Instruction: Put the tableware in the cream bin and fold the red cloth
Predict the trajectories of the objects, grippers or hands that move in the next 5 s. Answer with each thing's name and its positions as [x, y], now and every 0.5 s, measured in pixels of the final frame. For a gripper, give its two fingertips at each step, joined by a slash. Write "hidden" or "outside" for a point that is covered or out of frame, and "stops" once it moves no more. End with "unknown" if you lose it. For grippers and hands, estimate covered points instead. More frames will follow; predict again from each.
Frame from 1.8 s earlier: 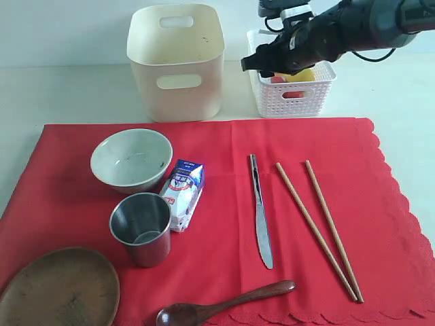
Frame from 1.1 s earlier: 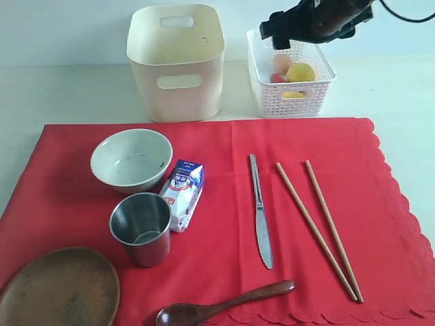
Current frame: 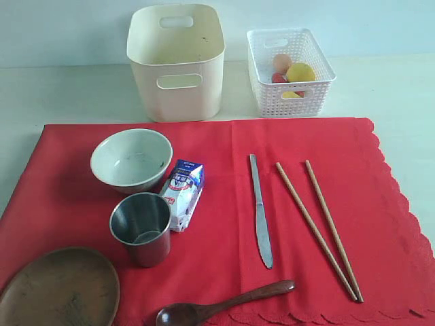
robot's right gripper: outside outside [324, 99]/[324, 99] [280, 172]/[280, 172] [239, 218]/[240, 218] [227, 258]/[227, 257] [229, 265]/[242, 245] [228, 308]/[240, 264] outside/[249, 293] outside/[249, 293] outside/[248, 294]

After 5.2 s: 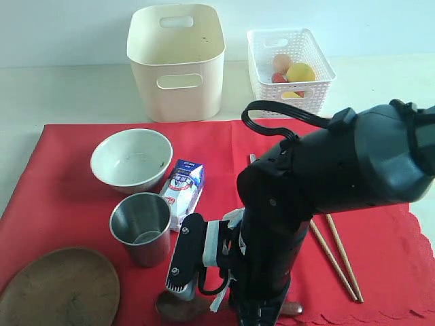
dark wooden spoon: [219, 307] [217, 283] [216, 258] [216, 223] [225, 141] [233, 59] [217, 5] [198, 4] [173, 75] [166, 80] [163, 82]
robot's right gripper: [246, 322]/[247, 302] [248, 320]/[249, 308] [238, 302]/[240, 289] [245, 245]/[249, 234] [276, 173]/[283, 166] [241, 93]/[249, 89] [206, 9]/[215, 8] [189, 8]/[198, 9] [173, 17]/[211, 18] [185, 28]/[209, 26] [191, 69]/[191, 69]

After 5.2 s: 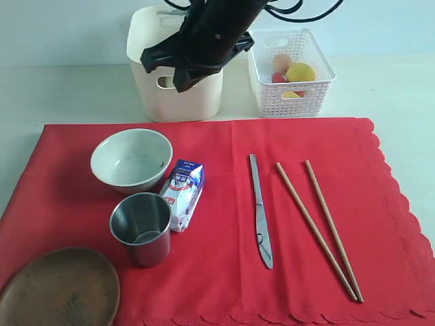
white bowl: [132, 160] [132, 160] [132, 160] [132, 160] [132, 160] [132, 160] [125, 157] [114, 152] [128, 103] [158, 27] [170, 38]
robot's right gripper: [177, 88]/[178, 88] [169, 107]/[169, 107] [170, 112]/[170, 111] [169, 110]/[169, 110] [171, 108]/[185, 107] [148, 151]/[181, 147] [140, 165]/[168, 162] [146, 159]/[149, 159] [129, 85]/[132, 86] outside/[192, 0] [180, 12]/[215, 27]

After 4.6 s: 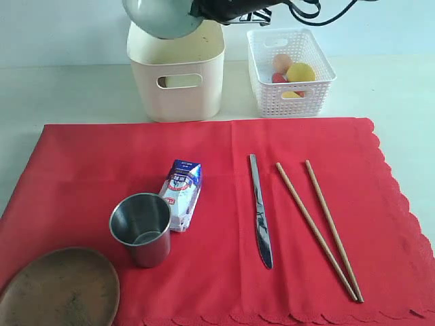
white bowl: [164, 12] [172, 45] [179, 72] stops
blue and white milk carton: [181, 195] [181, 195] [181, 195] [181, 195] [181, 195] [180, 195] [179, 195] [178, 193] [180, 147] [198, 104] [226, 82]
robot's right gripper: [193, 10]/[197, 12] [178, 19]/[215, 34] [204, 44]/[235, 46] [221, 48]/[221, 48] [232, 107]/[234, 107] [183, 162]/[226, 160] [156, 191]/[198, 195] [158, 191]/[193, 195] [152, 138]/[187, 141] [201, 71]/[234, 79] [214, 63]/[246, 72]

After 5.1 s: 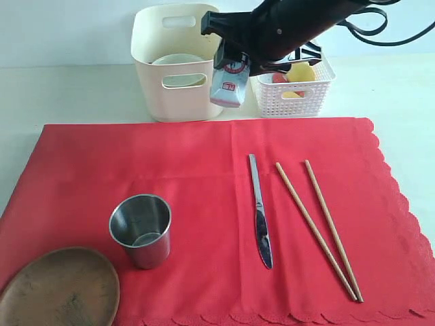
blue and white milk carton: [231, 77] [225, 60] [194, 10] [201, 16] [251, 23] [294, 37] [291, 58] [275, 59] stops
robot's right gripper: [214, 62]/[246, 71] [209, 44]/[239, 54] outside/[211, 4] [179, 6]/[207, 16] [257, 1]/[284, 9] [303, 19]/[329, 26] [282, 28]/[318, 38] outside [362, 14]/[363, 14] [368, 130]/[368, 130] [317, 159]/[333, 159]

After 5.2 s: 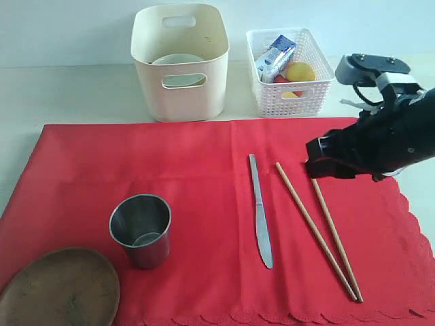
wooden chopstick: [317, 232] [317, 232] [317, 231] [324, 220] [308, 167] [286, 104] [264, 41] [233, 25] [202, 10] [182, 17] [180, 35]
wooden chopstick: [334, 231] [334, 231] [334, 230] [333, 221] [315, 169] [292, 106] [270, 43] [238, 28] [207, 12] [187, 20] [184, 37]
robot's right gripper: [305, 170]/[335, 169] [293, 218]/[326, 211] [305, 226]/[339, 218] [313, 217]/[326, 213] [316, 200]/[327, 198] [307, 129]/[318, 127] [252, 8]/[263, 6] outside outside outside outside

